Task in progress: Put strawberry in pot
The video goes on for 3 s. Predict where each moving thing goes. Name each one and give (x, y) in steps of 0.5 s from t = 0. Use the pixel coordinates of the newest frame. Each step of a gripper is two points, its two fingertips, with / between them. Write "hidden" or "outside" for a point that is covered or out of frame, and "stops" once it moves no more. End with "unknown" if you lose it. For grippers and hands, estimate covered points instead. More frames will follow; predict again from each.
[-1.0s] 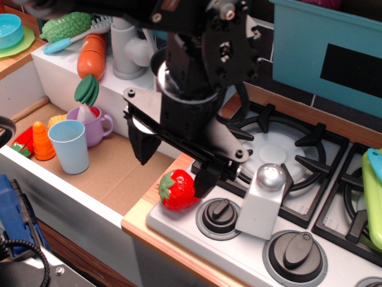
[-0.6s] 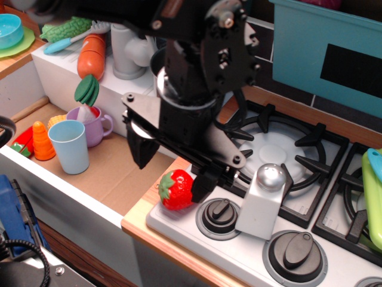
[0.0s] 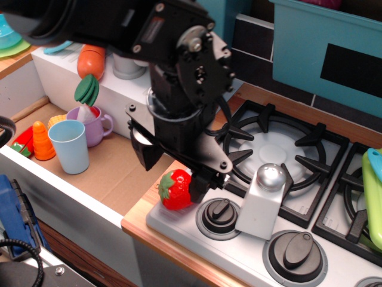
red toy strawberry: (180, 190) (180, 190) (180, 190) (180, 192) (174, 132) (189, 71) (192, 60)
black robot gripper: (147, 170)/(195, 202) (150, 177)/(195, 203) (153, 193)/(196, 214) (156, 198)/(194, 218) (152, 137)/(188, 157) (169, 76)/(201, 96) (171, 48)/(200, 69)

